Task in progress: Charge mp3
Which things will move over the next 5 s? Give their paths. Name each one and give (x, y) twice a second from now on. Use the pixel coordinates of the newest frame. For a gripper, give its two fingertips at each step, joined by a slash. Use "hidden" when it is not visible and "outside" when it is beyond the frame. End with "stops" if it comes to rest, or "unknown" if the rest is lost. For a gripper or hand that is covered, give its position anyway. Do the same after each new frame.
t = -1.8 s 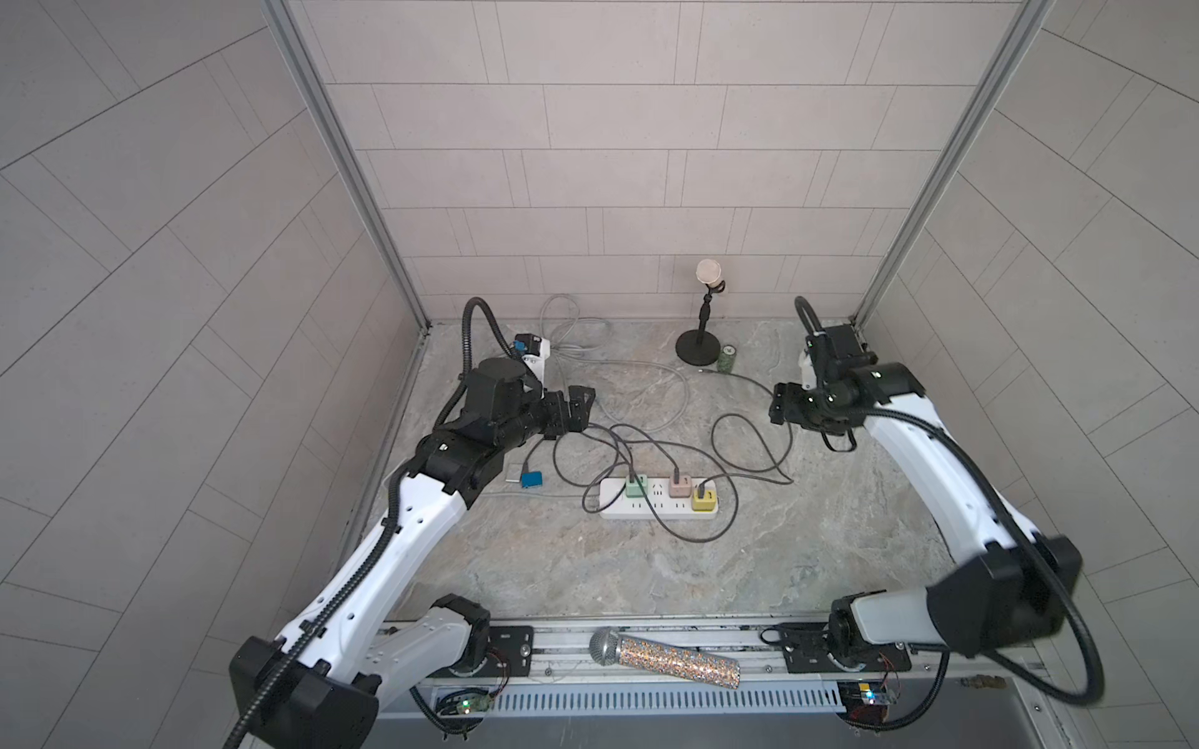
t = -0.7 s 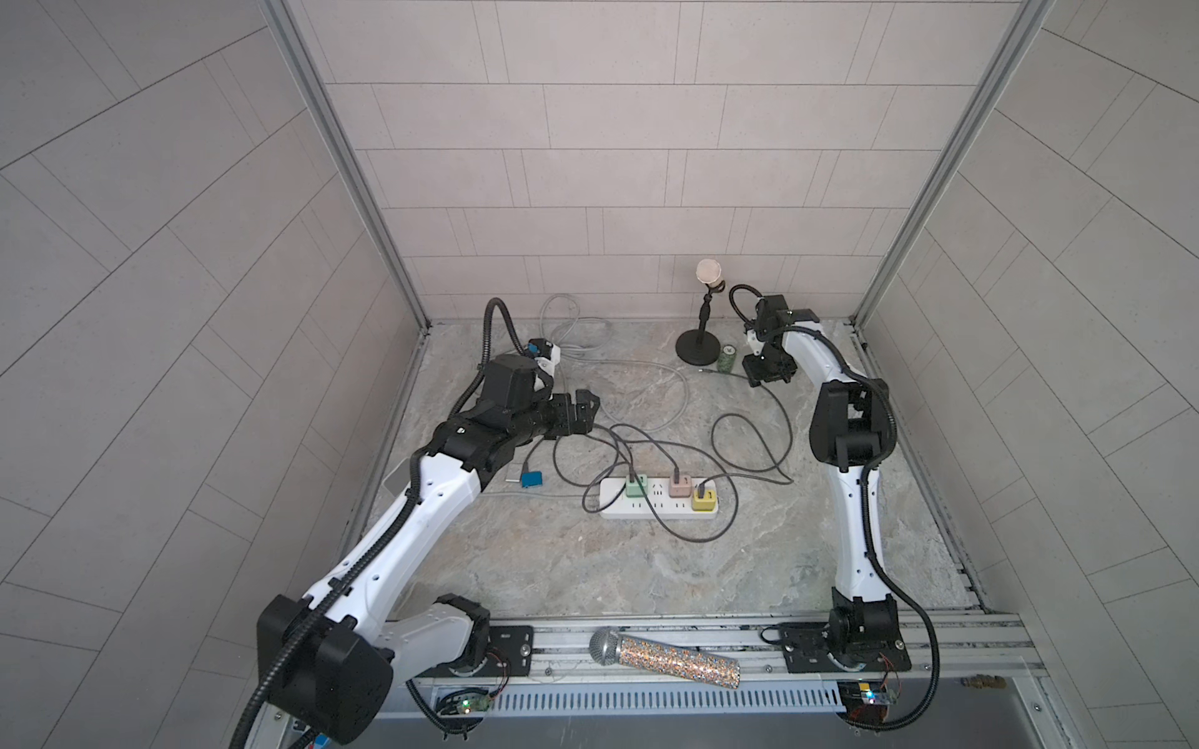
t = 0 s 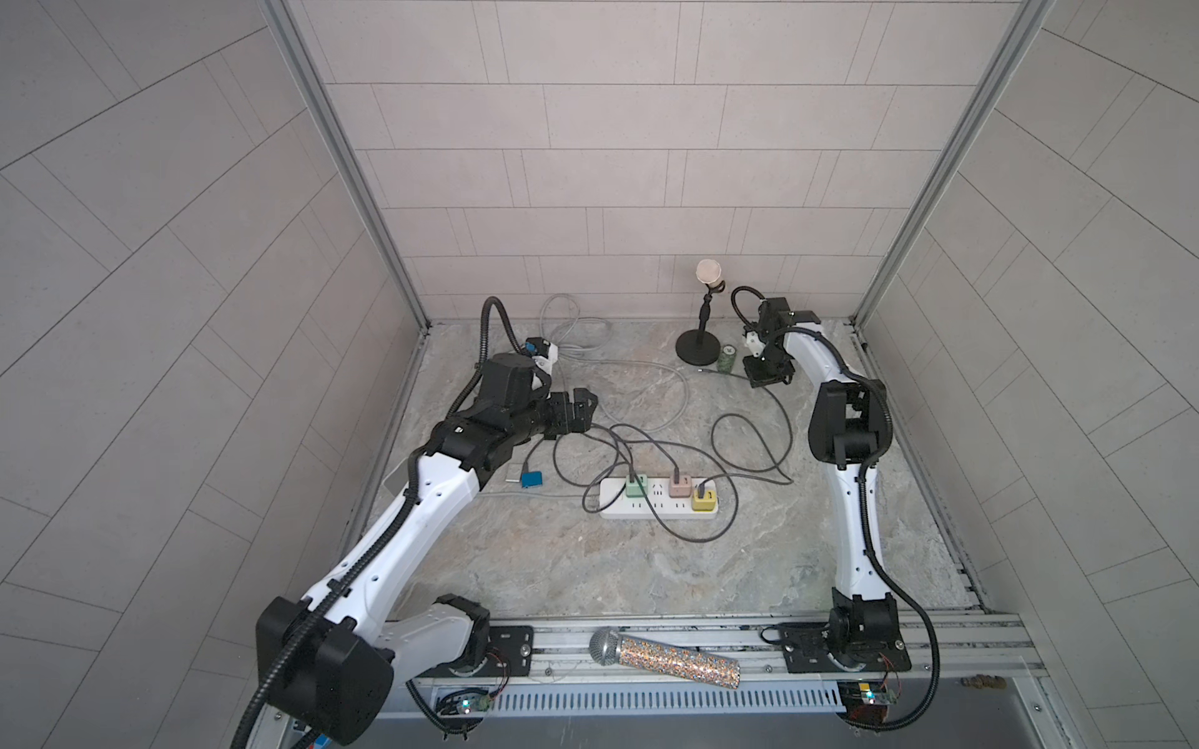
grey charging cable: (753, 442) (753, 454) (750, 462) (745, 451) (741, 452) (737, 453) (733, 448) (730, 441) (720, 436) stops
left gripper: (577, 389)/(598, 395) (577, 383)/(600, 390) (595, 363)/(624, 374) (634, 353)/(663, 365) (644, 360)/(662, 373) (655, 366)/(662, 380) (658, 354)/(658, 370) (658, 338)/(655, 355) (658, 331)/(654, 349) stops
right gripper: (751, 386)/(764, 384) (755, 397)/(762, 399) (744, 403)/(750, 415) (731, 399)/(737, 411) (726, 406)/(732, 417) (720, 414)/(726, 422) (702, 408)/(708, 412) (681, 399)/(686, 398) (660, 373)/(665, 370) (657, 355)/(663, 353) (658, 352)/(663, 350)

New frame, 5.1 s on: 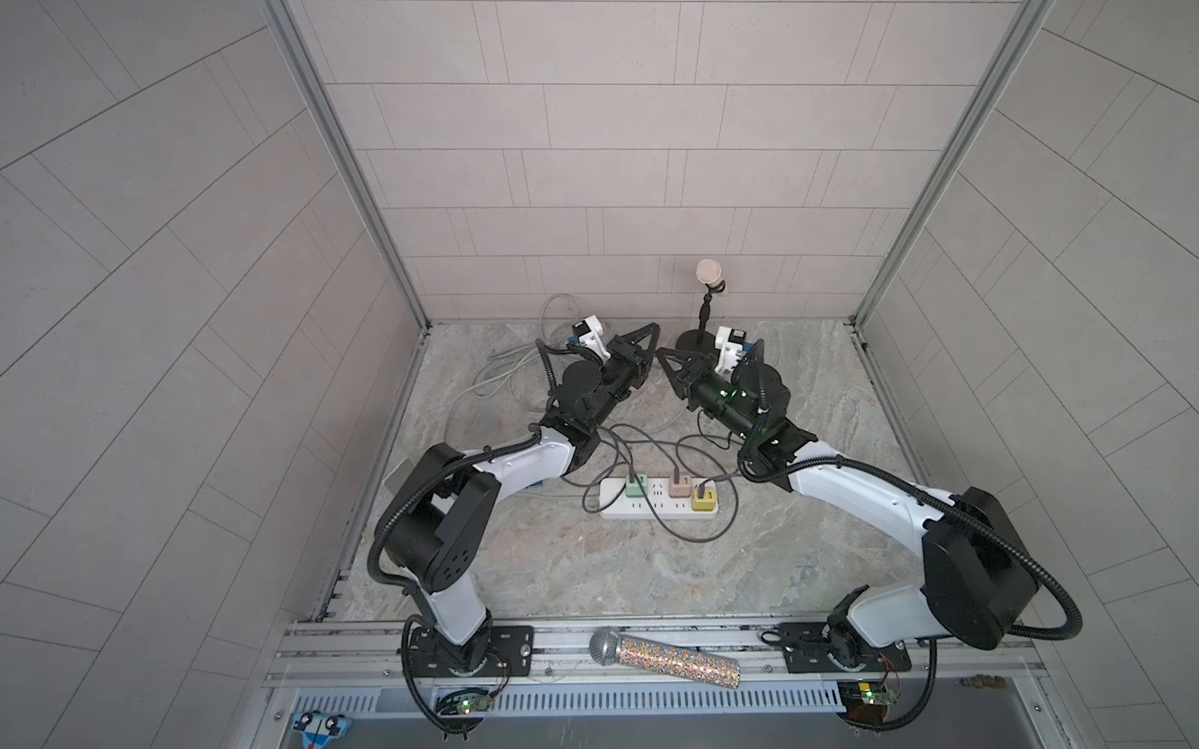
grey charging cable: (712, 431) (725, 433) (738, 431) (739, 435) stops
left gripper: (658, 326)/(656, 341) (633, 333)/(631, 348) (538, 354)/(536, 373) (527, 400)/(533, 417) (523, 433)/(530, 448) (523, 453)/(526, 472) (511, 468)/(536, 466) (506, 470)/(530, 469) (503, 472)/(526, 471) stops
right gripper: (658, 352)/(663, 350) (678, 354)/(684, 354) (702, 367)/(708, 365) (706, 376)/(712, 373) (710, 388)/(716, 384) (710, 399)/(716, 395) stops

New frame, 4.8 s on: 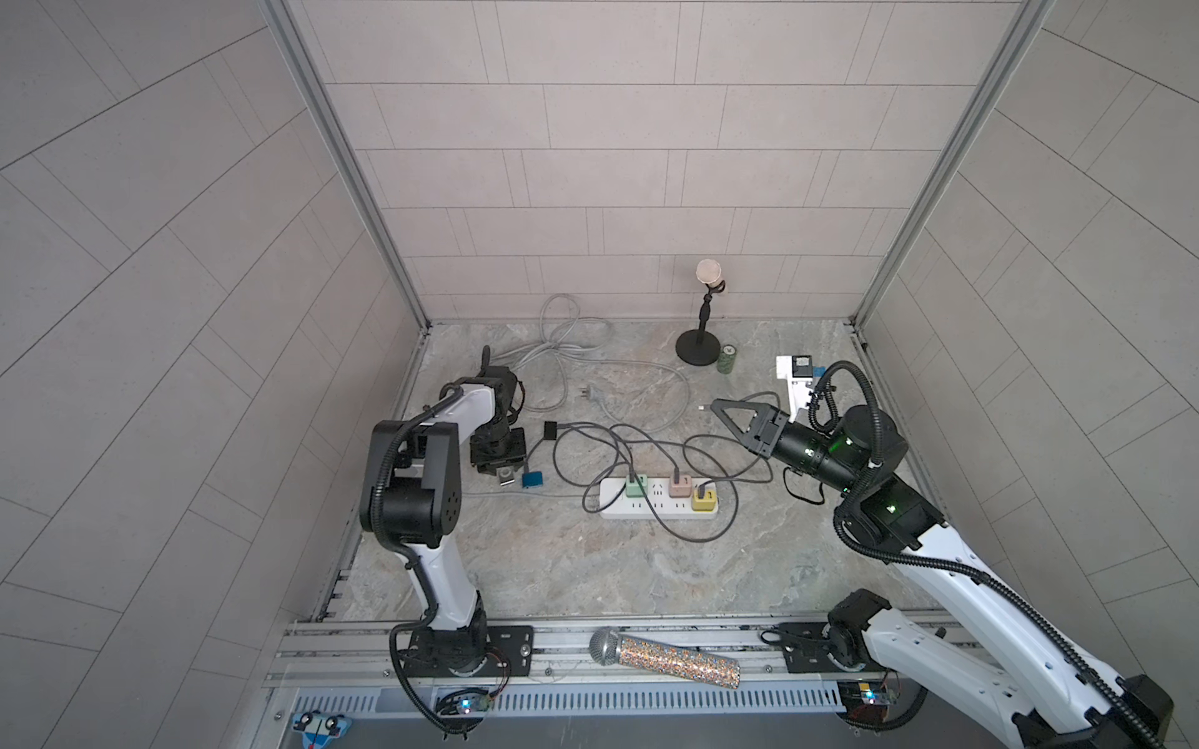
grey charging cable: (734, 440) (734, 440) (734, 440) (734, 440) (722, 438) (702, 431) stops
silver mp3 player: (506, 474) (506, 474) (506, 474) (507, 474) (562, 393) (609, 393) stops
left gripper: (498, 472)/(519, 470) (497, 472)/(516, 470) (498, 473)/(514, 471) (500, 474)/(515, 472) (562, 384)/(558, 395) (611, 380)/(607, 390) stops
right gripper: (710, 404)/(716, 401) (710, 406)/(716, 402) (710, 406)/(716, 403) (711, 406)/(717, 403) (668, 407)/(673, 404) (626, 397)/(630, 391) stops

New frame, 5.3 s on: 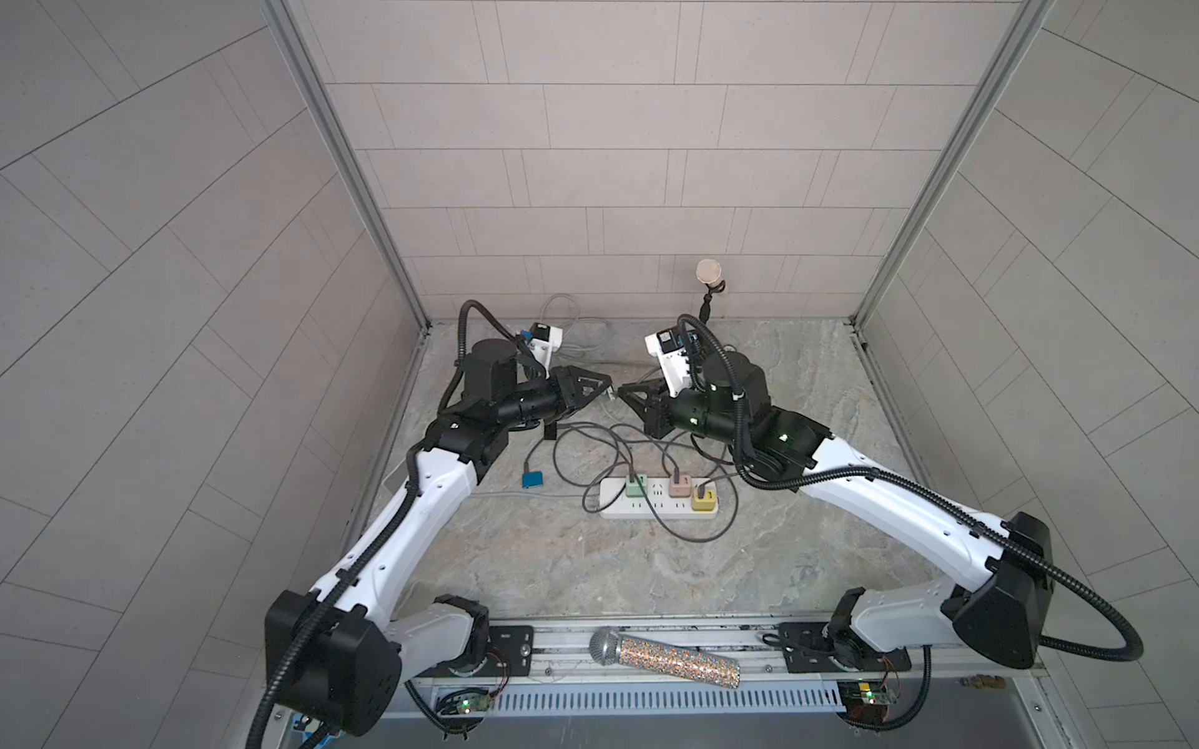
silver mp3 player: (609, 393) (609, 389) (616, 395) (609, 397) (594, 398) (582, 410) (577, 426) stops
left gripper: (611, 378)/(607, 389) (611, 376)/(607, 386) (620, 383)/(615, 392) (612, 388)/(611, 395) (592, 393)/(599, 394) (576, 406)/(589, 404) (566, 405)/(585, 403) (530, 381)/(551, 378) (493, 391)/(509, 384) (474, 429)/(491, 412) (487, 439)/(501, 427)
right gripper: (616, 391)/(620, 386) (611, 389)/(614, 384) (615, 399)/(620, 391) (642, 409)/(652, 412) (685, 419)/(702, 444) (717, 429)/(737, 464) (736, 429)/(754, 466) (784, 417)/(791, 458) (827, 407)/(822, 453) (862, 431)/(850, 482) (862, 462)/(850, 513)

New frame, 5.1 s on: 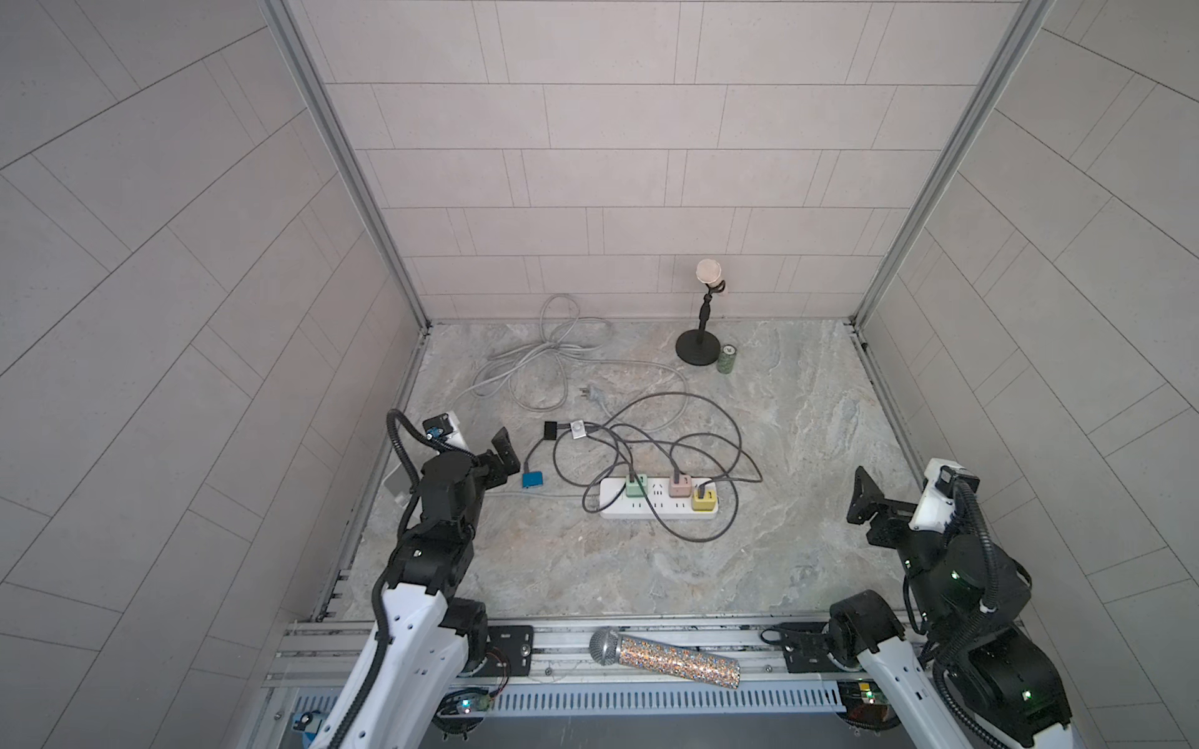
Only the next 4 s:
right gripper: (860, 468)/(849, 519) (822, 448)/(813, 492) (815, 445)/(803, 483) (801, 439)/(789, 474) (786, 422)/(776, 455) (784, 410)/(774, 440) (781, 419)/(776, 448) (779, 425)/(774, 453) (777, 429)/(774, 457)

